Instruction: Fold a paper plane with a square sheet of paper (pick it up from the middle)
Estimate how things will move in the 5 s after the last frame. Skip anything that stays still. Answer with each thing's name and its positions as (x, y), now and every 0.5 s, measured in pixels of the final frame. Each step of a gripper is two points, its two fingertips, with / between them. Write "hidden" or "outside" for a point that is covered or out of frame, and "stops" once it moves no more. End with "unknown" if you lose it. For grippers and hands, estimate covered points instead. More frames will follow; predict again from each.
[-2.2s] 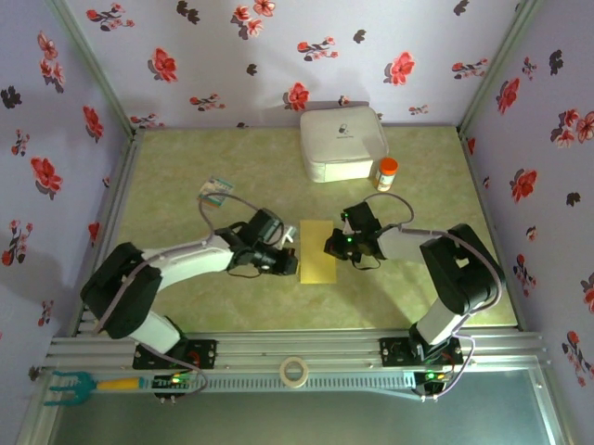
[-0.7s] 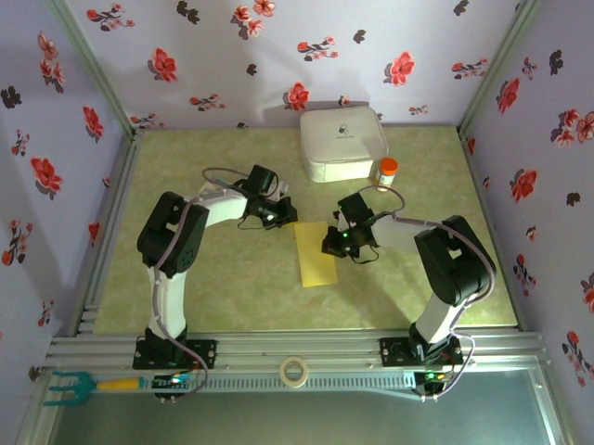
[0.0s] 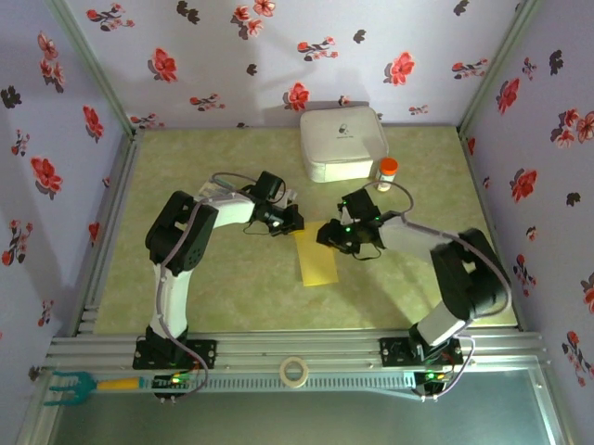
robot's right gripper: (319, 236)/(328, 240) (338, 258)/(347, 264) (335, 262)/(343, 268) (332, 265)/(341, 271) (328, 262)/(336, 268) (324, 256)/(332, 263) (324, 253)/(331, 259) (324, 253)/(331, 260) (324, 252)/(331, 259) (324, 246)/(329, 251) (326, 250)/(326, 250)

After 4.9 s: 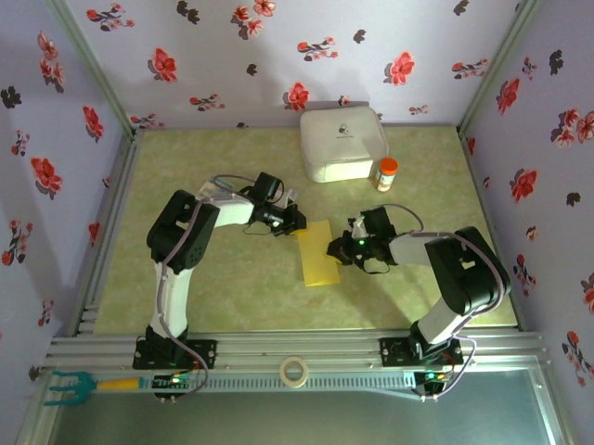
robot's left gripper: (309, 228)/(310, 227) (306, 222)/(315, 218) (294, 220)/(304, 217) (291, 222)/(300, 219) (285, 220)/(294, 220) (308, 243)/(320, 251) (320, 263)/(332, 282) (322, 260)/(331, 275) (325, 264)/(328, 269) (326, 264)/(326, 264) (322, 256)/(322, 256)
robot's right gripper: (326, 249)/(327, 250) (326, 247)/(326, 247) (323, 243)/(325, 246) (321, 241)/(324, 244) (324, 244)/(326, 246) (324, 244)/(325, 245) (324, 244)/(325, 244) (324, 244)/(325, 245) (324, 244)/(325, 245) (325, 240)/(330, 245) (337, 233)/(345, 240)

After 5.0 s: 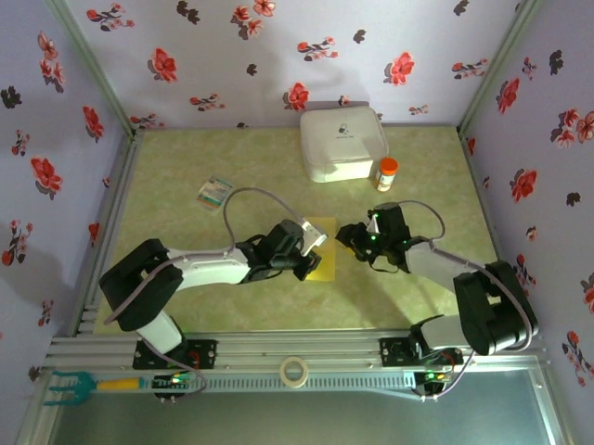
robot's right gripper: (338, 233)/(345, 240) (331, 254)/(332, 255) (326, 251)/(326, 251) (333, 256)/(334, 257) (347, 257)/(349, 258) (341, 256)/(342, 257) (330, 261)/(330, 261) (332, 262)/(332, 262) (337, 261)/(337, 261) stops

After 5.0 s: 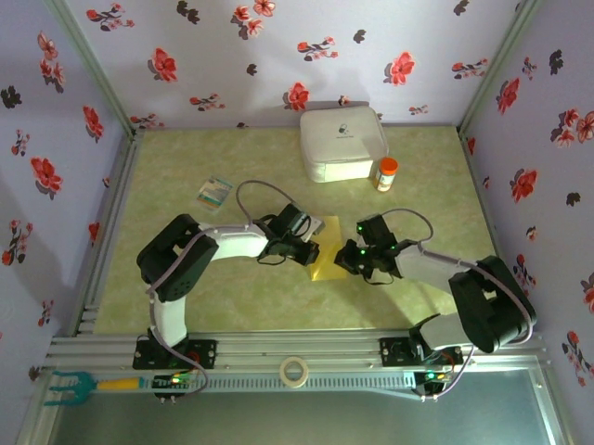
robot's right gripper: (336, 257)/(338, 258) (334, 262)/(334, 262) (336, 262)/(336, 262) (336, 262)/(336, 262) (336, 262)/(336, 262) (336, 262)/(337, 262) (337, 261)/(337, 262) (339, 259)/(339, 259) (329, 243)/(329, 243) (329, 251)/(329, 251) (332, 239)/(333, 239)

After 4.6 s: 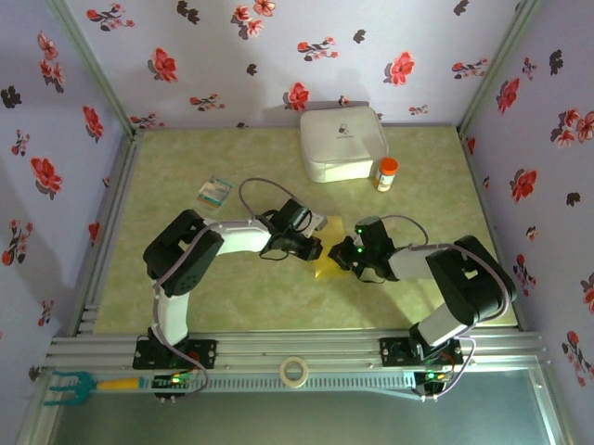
robot's left gripper: (322, 251)/(322, 251) (322, 251)/(322, 251) (322, 251)/(322, 251) (323, 251)/(323, 251) (323, 251)/(323, 251) (323, 251)/(323, 251) (323, 251)/(324, 251) (317, 247)/(326, 250) (325, 245)/(326, 245) (332, 260)/(332, 260) (333, 263)/(333, 263)
robot's right gripper: (330, 251)/(330, 252) (333, 236)/(333, 236) (339, 243)/(339, 243) (341, 240)/(341, 240) (352, 235)/(352, 235) (335, 243)/(335, 243) stops

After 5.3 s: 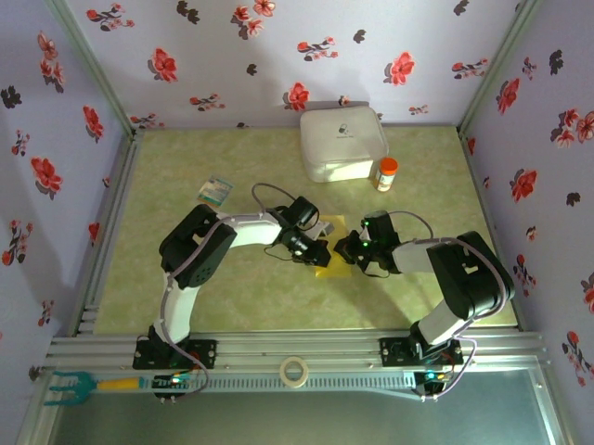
robot's left gripper: (331, 265)/(331, 265) (323, 270)/(324, 270) (316, 273)/(316, 273) (331, 262)/(331, 262) (324, 274)/(324, 274) (321, 269)/(322, 269) (327, 262)/(327, 262) (326, 263)/(326, 263) (326, 263)/(326, 263) (326, 264)/(326, 264) (321, 266)/(321, 266)
robot's right gripper: (335, 246)/(336, 246) (335, 246)/(336, 246) (335, 246)/(336, 246) (335, 246)/(336, 246) (335, 246)/(336, 246) (335, 246)/(336, 246) (335, 245)/(336, 246) (332, 245)/(332, 246) (337, 244)/(338, 244) (352, 235)/(352, 235) (335, 240)/(335, 241)

